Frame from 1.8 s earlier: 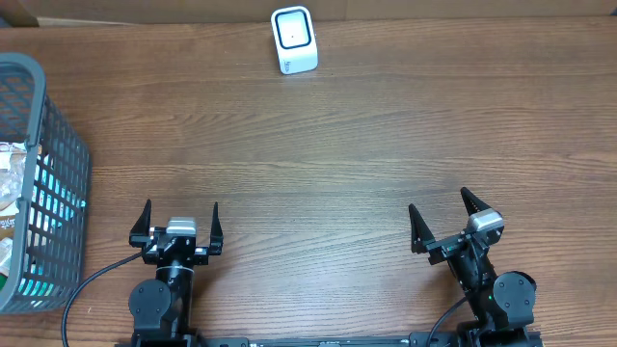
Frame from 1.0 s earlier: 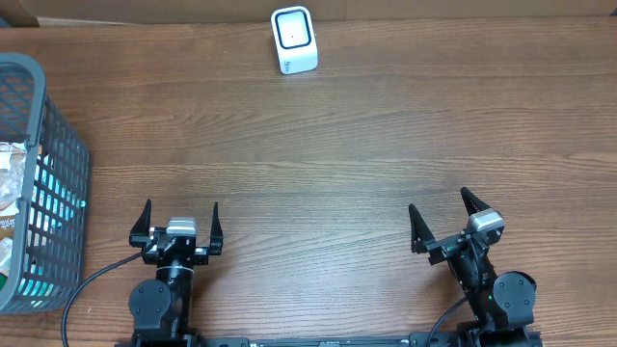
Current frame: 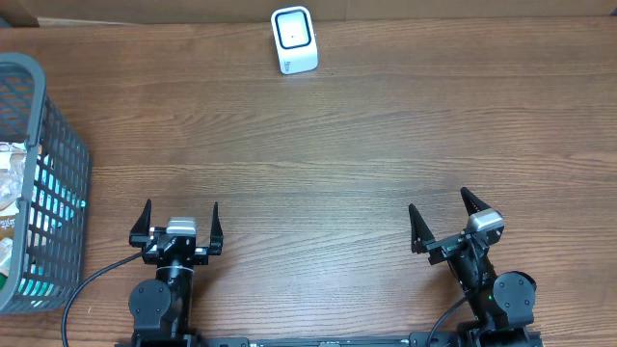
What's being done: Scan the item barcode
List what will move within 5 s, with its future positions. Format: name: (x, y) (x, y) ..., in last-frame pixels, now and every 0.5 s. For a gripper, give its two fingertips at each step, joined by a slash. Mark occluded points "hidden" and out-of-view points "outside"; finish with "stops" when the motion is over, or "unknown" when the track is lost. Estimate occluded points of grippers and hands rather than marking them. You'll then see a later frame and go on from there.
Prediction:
robot's left gripper: (154, 202)/(209, 204) (158, 201)/(212, 204) (167, 203)/(218, 203) (163, 198)/(216, 200) (153, 131)/(211, 126) (180, 94)/(226, 86) outside outside outside (11, 204)/(30, 176) (50, 199)/(69, 176)

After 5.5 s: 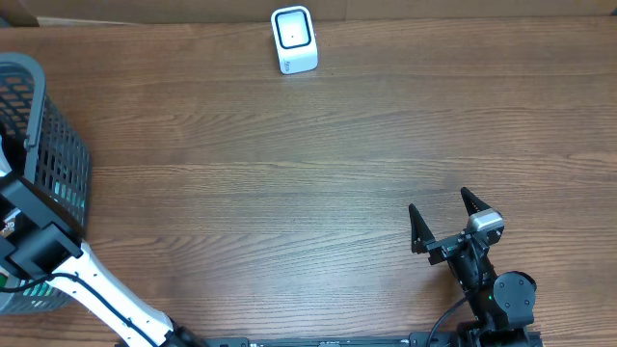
teal wipes packet: (53, 195) hidden hidden hidden hidden (281, 169) stops
robot's left gripper: (66, 188)/(67, 187) (20, 163)/(20, 162) outside (234, 101)/(235, 101) (270, 147)/(294, 144) (230, 130)/(259, 124) (26, 135)/(56, 108) outside outside/(5, 183) outside/(33, 166) (3, 194)/(36, 165)

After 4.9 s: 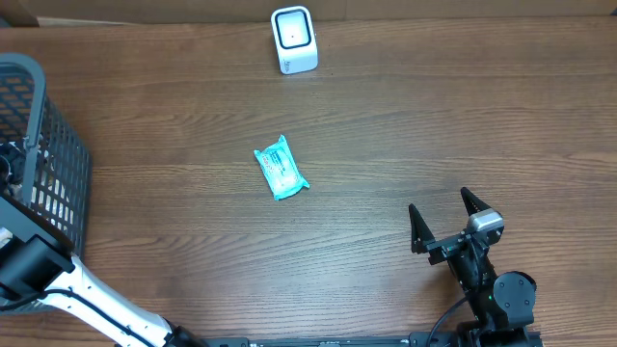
beige and brown snack pouch: (19, 191) (19, 188) (17, 180) (12, 161) (31, 137) (67, 108) (189, 107) (293, 135) (328, 159) (333, 168) (338, 176)
robot's left gripper: (1, 197)/(38, 165) (12, 186)/(29, 172) (15, 183)/(25, 175) outside outside outside (197, 76)/(209, 72) (303, 116)/(314, 113) (320, 148)/(338, 140) (324, 119)/(351, 109) (160, 62)/(215, 44)

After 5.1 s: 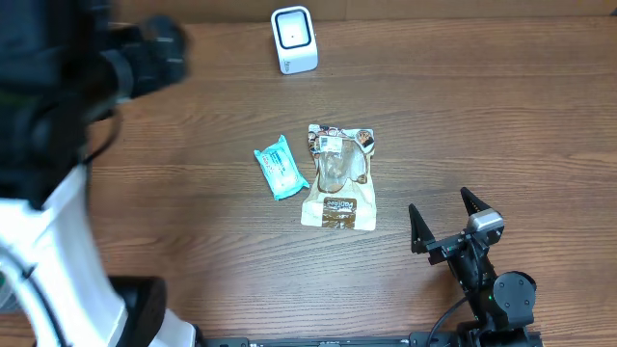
small teal and white pack: hidden (33, 280) (33, 280) hidden hidden hidden (35, 265) (33, 202) (33, 166) stops
robot's left gripper: (108, 65)/(169, 40) outside outside outside (24, 289)/(41, 255) (40, 287)/(42, 283) (42, 273)/(42, 273) outside outside outside/(5, 218) outside/(12, 229)

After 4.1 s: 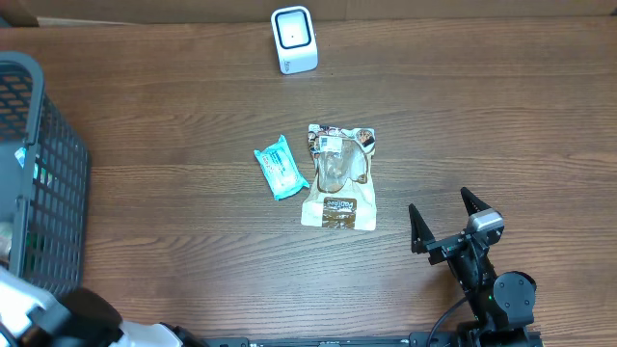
jar with green lid: (13, 245) (13, 245) (13, 245) (13, 245) hidden hidden hidden hidden (1, 154) (32, 56) (166, 55)
robot's left gripper: outside outside/(1, 224) outside/(15, 227) outside/(18, 227) (1, 275)/(26, 229) (8, 276)/(32, 231) (12, 268)/(28, 237) (19, 258)/(30, 235) outside (24, 40)/(20, 20) (191, 75)/(198, 50)

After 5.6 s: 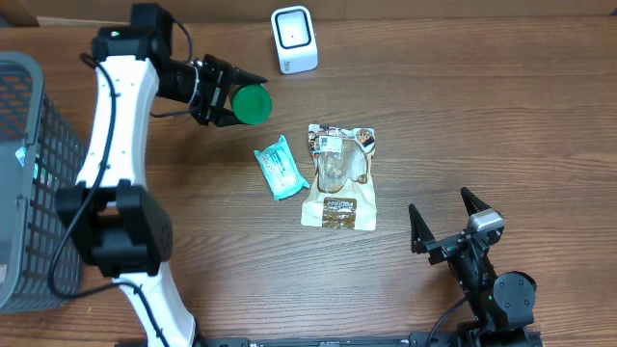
jar with green lid: (251, 104) (271, 130) (272, 132) (263, 129) (253, 128) (249, 129) stops
robot's left gripper: (252, 112)/(260, 89) (276, 141)/(281, 121) (278, 143)/(282, 123) (265, 138)/(267, 118) (259, 145)/(262, 115) (255, 154)/(260, 114) (222, 127)/(231, 84) (161, 56)/(191, 11) outside/(46, 18) outside outside

